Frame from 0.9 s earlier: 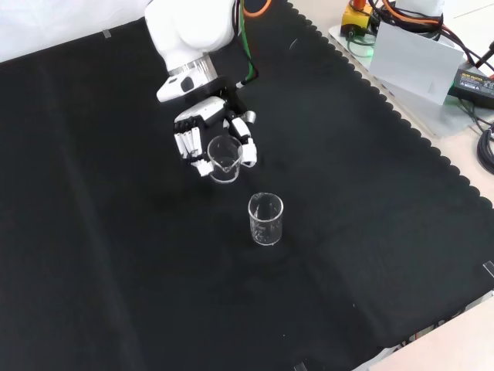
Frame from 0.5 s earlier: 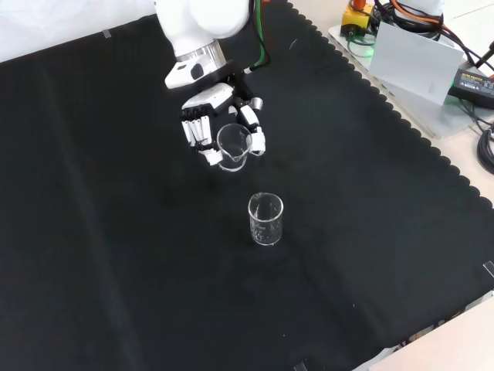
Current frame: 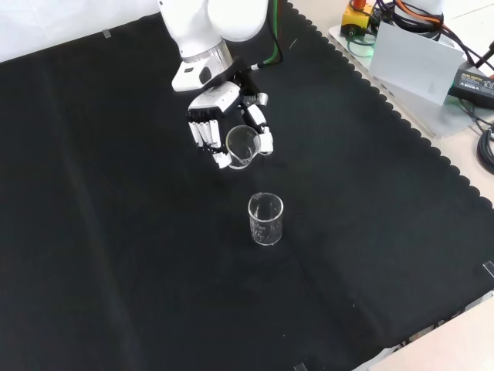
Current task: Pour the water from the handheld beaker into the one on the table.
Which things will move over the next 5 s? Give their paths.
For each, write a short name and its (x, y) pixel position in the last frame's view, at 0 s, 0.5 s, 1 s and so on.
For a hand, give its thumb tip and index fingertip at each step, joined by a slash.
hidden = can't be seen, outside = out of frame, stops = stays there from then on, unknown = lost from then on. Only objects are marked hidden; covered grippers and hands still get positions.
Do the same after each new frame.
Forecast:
clear glass beaker: (242, 147) (250, 152) (253, 163) (254, 170) (255, 172) (259, 172) (262, 172) (264, 172) (266, 173) stops
white five-fingered robot hand: (266, 151)/(225, 164) (272, 156)/(232, 172) (276, 165)/(235, 183) (276, 173)/(235, 192) (277, 175)/(235, 194) (280, 174)/(239, 193) (282, 173)/(241, 193) (284, 174)/(243, 194) (287, 174)/(245, 194) stops

